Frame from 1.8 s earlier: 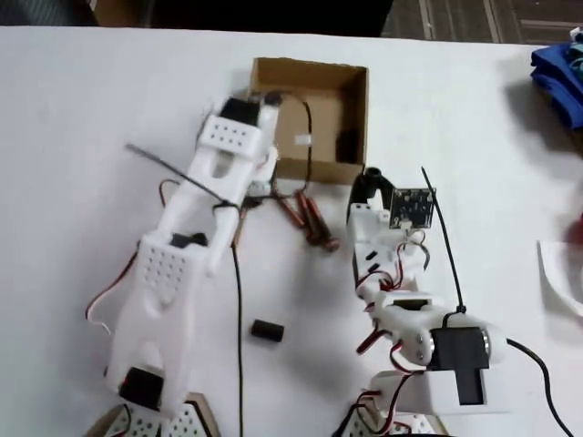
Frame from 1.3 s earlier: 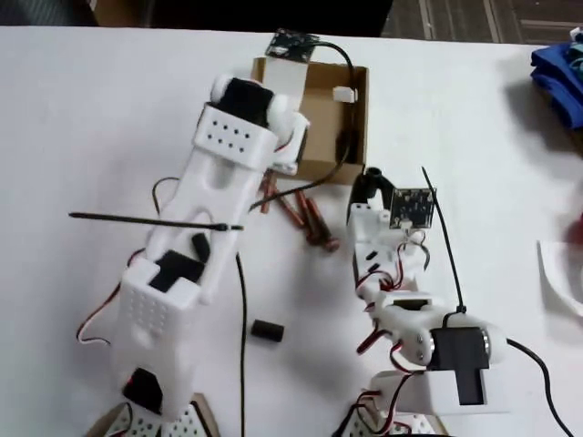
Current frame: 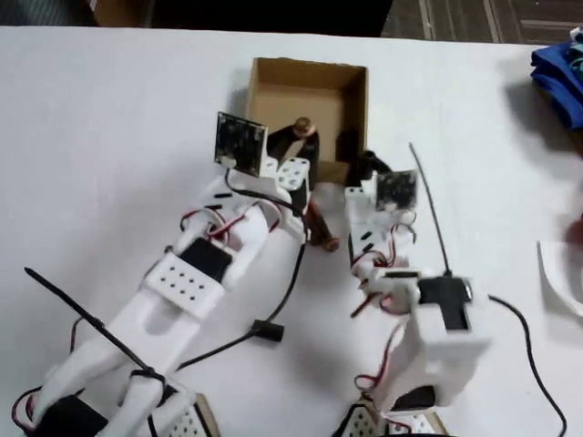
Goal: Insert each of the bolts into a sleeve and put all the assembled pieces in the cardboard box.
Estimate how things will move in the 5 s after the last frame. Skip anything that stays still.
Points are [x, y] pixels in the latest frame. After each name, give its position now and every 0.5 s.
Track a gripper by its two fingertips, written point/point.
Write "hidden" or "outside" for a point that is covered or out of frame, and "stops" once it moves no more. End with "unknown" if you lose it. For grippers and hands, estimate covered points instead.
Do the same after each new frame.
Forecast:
copper bolt: [303, 134] [322, 127] [328, 127] [339, 131] [347, 141] [349, 150] [348, 156] [349, 158] [346, 166] [344, 165] [343, 125]
black sleeve: [367, 162] [344, 173] [349, 177] [350, 179] hidden hidden hidden [348, 168] [346, 173] [344, 167] [343, 125]
left gripper: [295, 127]/[313, 133] [314, 120]/[335, 128] [321, 119]/[340, 128] [332, 123]/[349, 133] [341, 134]/[357, 145] [343, 143]/[359, 153] [342, 149]/[359, 158] [340, 151]/[395, 178] [287, 127]/[342, 144] [231, 124]/[285, 135] [197, 165]/[250, 176]
right gripper: [358, 160]/[376, 160] [333, 175]/[351, 171] [339, 179]/[358, 175] [341, 180]/[361, 175] [341, 178]/[361, 174] [341, 178]/[361, 174] [341, 178]/[361, 174] [341, 178]/[361, 174] [337, 174]/[359, 172] [333, 163]/[356, 161] [332, 121]/[354, 119]

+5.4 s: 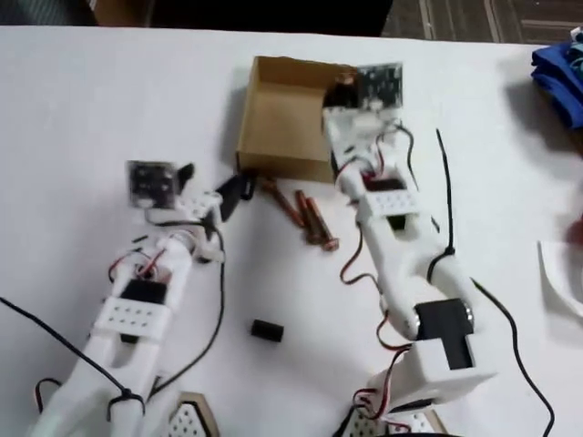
copper bolt: [344, 94] [337, 88] [333, 108] [327, 122] [325, 130] [328, 136] [330, 142] stops
black sleeve: [344, 95] hidden hidden hidden hidden hidden hidden hidden [331, 131] stops
left gripper: [191, 166]/[246, 174] [170, 180]/[223, 159] [156, 189]/[204, 161] [155, 189]/[202, 161] [155, 189]/[202, 161] [155, 189]/[202, 161] [155, 189]/[202, 161] [108, 198]/[152, 164] [58, 209]/[97, 169] [36, 214]/[73, 172] [36, 214]/[73, 172]
right gripper: [334, 90]/[355, 89] [327, 91]/[348, 88] [324, 110]/[344, 107] [318, 124]/[338, 120] [315, 130]/[336, 126] [315, 131]/[342, 126] [315, 133]/[347, 126] [288, 192]/[315, 177] [263, 272]/[285, 249] [253, 331]/[275, 307] [252, 343]/[273, 319]

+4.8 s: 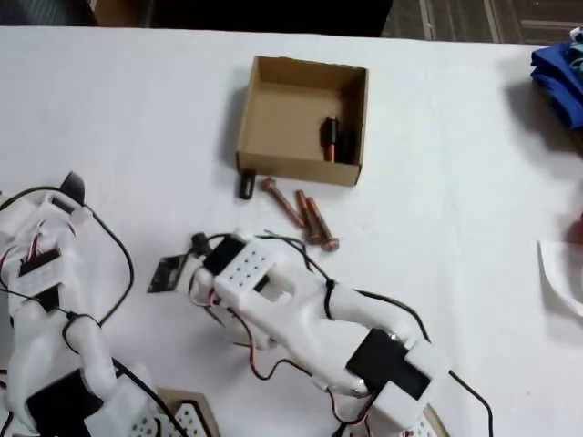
black sleeve: hidden hidden hidden hidden hidden hidden hidden hidden hidden [368, 176] [397, 172]
left gripper: [36, 214]/[73, 172] [36, 214]/[73, 172] [36, 214]/[73, 172] [36, 214]/[73, 172] [36, 214]/[73, 172] [36, 214]/[73, 172] [36, 214]/[73, 172] [36, 214]/[73, 172] [115, 207]/[160, 188] [185, 225]/[233, 223] [228, 208]/[274, 194]
right gripper: [251, 341]/[271, 317] [254, 346]/[274, 321] [255, 343]/[273, 320] [258, 341]/[274, 320] [261, 339]/[272, 322] [261, 339]/[272, 322] [270, 322]/[281, 307] [281, 288]/[294, 273] [307, 217]/[325, 209] [348, 180]/[368, 177] [387, 169]/[407, 175]

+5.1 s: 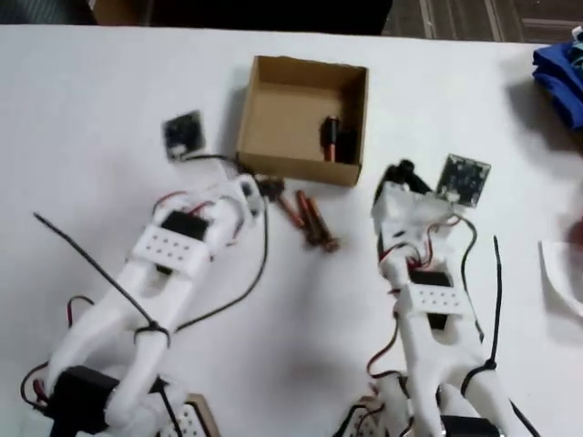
left gripper: [235, 202]/[281, 185] [241, 196]/[274, 181] [250, 196]/[282, 182] [259, 197]/[290, 184] [261, 197]/[291, 184] [259, 197]/[290, 184] [261, 199]/[291, 186] [263, 200]/[291, 188] [264, 202]/[291, 190] [267, 202]/[291, 192] [270, 201]/[288, 192]

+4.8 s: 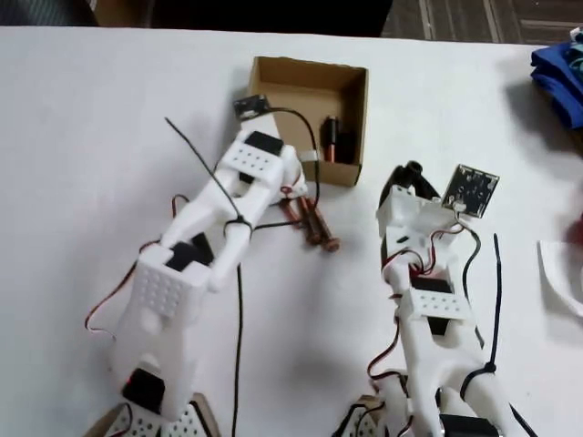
copper bolt: [283, 203] [283, 203] [279, 206] [274, 210] [284, 213] [302, 217] [317, 212] [317, 173] [317, 134] [364, 129] [381, 121]
black sleeve: [412, 172] [412, 172] [412, 172] [412, 172] [412, 172] [412, 172] [410, 171] [401, 169] [393, 166] hidden hidden
left gripper: [270, 202]/[291, 192] [271, 199]/[284, 193] [267, 201]/[281, 195] [264, 202]/[277, 196] [276, 202]/[289, 198] [298, 201]/[311, 202] [315, 194]/[328, 197] [312, 162]/[327, 165] [309, 129]/[327, 133] [357, 124]/[375, 132] [374, 115]/[391, 124]
right gripper: [401, 168]/[421, 176] [401, 168]/[421, 176] [401, 168]/[421, 176] [401, 168]/[421, 176] [401, 168]/[421, 176] [401, 168]/[421, 176] [399, 167]/[419, 175] [391, 165]/[411, 169] [383, 163]/[404, 164] [367, 168]/[388, 166] [364, 171]/[384, 168]

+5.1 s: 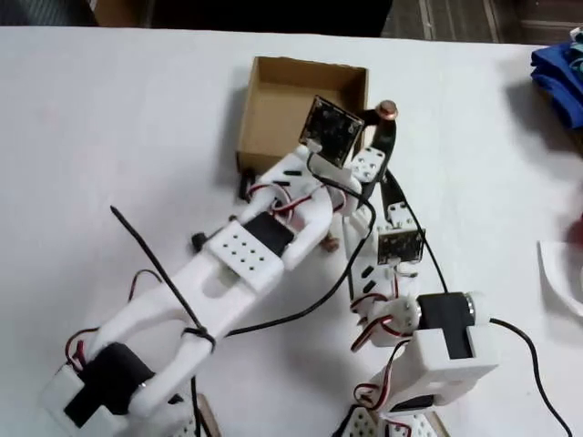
copper bolt: [383, 119] [380, 123] [381, 128] [369, 155] [367, 170] [366, 178] [360, 155] [352, 112] [339, 75] [315, 96] [315, 121]
black sleeve: hidden hidden hidden [368, 177] [366, 179] [365, 183] [360, 159] [352, 115] [339, 77] [314, 94] hidden
left gripper: [376, 113]/[393, 122] [373, 117]/[390, 127] [375, 124]/[391, 133] [364, 151]/[379, 160] [360, 167]/[387, 188] [328, 133]/[365, 163] [274, 128]/[313, 147] [218, 160]/[255, 160] [197, 178]/[231, 169] [177, 171]/[210, 161] [177, 170]/[210, 160]
right gripper: [364, 171]/[384, 168] [364, 171]/[384, 168] [361, 180]/[381, 177] [359, 180]/[379, 178] [358, 180]/[379, 177] [356, 180]/[378, 179] [350, 155]/[371, 154] [342, 111]/[363, 110] [328, 74]/[350, 73] [305, 93]/[325, 90] [306, 123]/[326, 119]

